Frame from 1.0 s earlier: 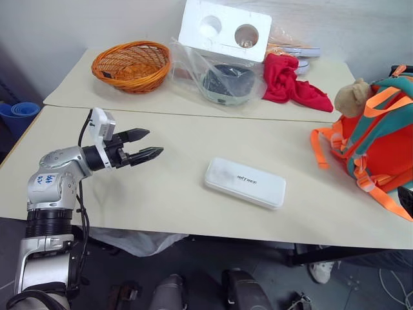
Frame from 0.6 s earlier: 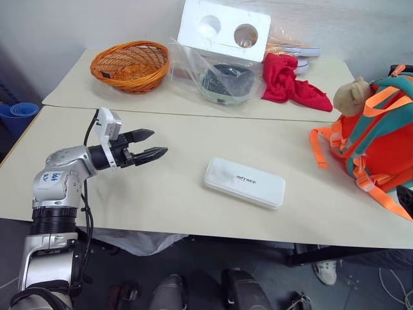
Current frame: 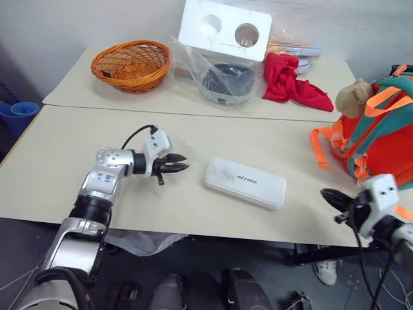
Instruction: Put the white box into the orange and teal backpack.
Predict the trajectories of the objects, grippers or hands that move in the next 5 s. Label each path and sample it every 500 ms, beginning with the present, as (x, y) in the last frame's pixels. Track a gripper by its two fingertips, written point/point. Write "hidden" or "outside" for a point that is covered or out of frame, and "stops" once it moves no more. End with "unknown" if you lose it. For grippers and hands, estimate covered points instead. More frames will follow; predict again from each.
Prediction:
white box: (245, 183) (245, 183) (247, 181) (247, 181) (243, 180) (233, 169) (223, 148) (217, 132) (211, 126) (199, 108) (203, 97)
orange and teal backpack: (383, 134) (383, 134) (383, 134) (383, 134) (383, 134) (383, 134) (383, 134) (382, 133) (380, 129) (356, 128) (325, 136)
beige plush zipper charm: (353, 99) (353, 99) (353, 99) (353, 99) (353, 99) (353, 99) (353, 99) (351, 97) (346, 93) (311, 103) (268, 124)
left gripper: (187, 158)/(190, 166) (204, 165)/(206, 168) (206, 180)/(207, 183) (196, 177)/(202, 181) (210, 181)/(217, 178) (215, 174)/(223, 168) (202, 155)/(209, 149) (195, 142)/(201, 136) (191, 135)/(196, 130) (180, 121)/(185, 113) (181, 111)/(186, 106)
right gripper: (323, 189)/(321, 192) (286, 185)/(285, 188) (285, 172)/(283, 175) (285, 179)/(284, 181) (278, 181)/(276, 183) (290, 178)/(287, 181) (334, 172)/(330, 175) (346, 148)/(341, 152) (336, 125)/(330, 129) (311, 132)/(306, 136) (284, 154)/(281, 157)

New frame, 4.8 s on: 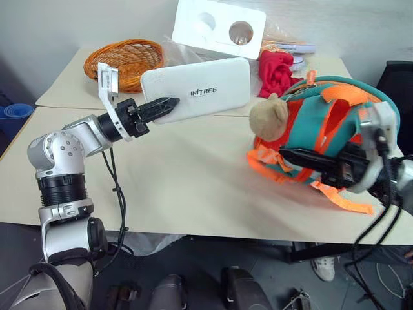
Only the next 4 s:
white box: (196, 91) (215, 105) (234, 120) (277, 138) hidden hidden hidden hidden hidden
orange and teal backpack: (326, 132) (325, 143) (323, 153) (326, 157) (319, 151) (316, 149) (317, 147) (316, 149) (312, 150)
beige plush zipper charm: (268, 118) (267, 132) (266, 146) (267, 153) (260, 143) (259, 138) (269, 134) (256, 116) (217, 156)
left gripper: (174, 108)/(180, 99) (192, 114)/(195, 115) (209, 119)/(209, 131) (252, 132)/(250, 148) (256, 121)/(253, 147) (249, 117)/(247, 150) (270, 123)/(268, 155) (250, 117)/(248, 126) (217, 155)/(216, 160)
right gripper: (283, 148)/(279, 151) (287, 163)/(284, 167) (292, 178)/(288, 183) (288, 181)/(285, 185) (280, 177)/(276, 181) (277, 175)/(274, 180) (275, 174)/(272, 179) (283, 178)/(279, 182) (298, 180)/(295, 184)

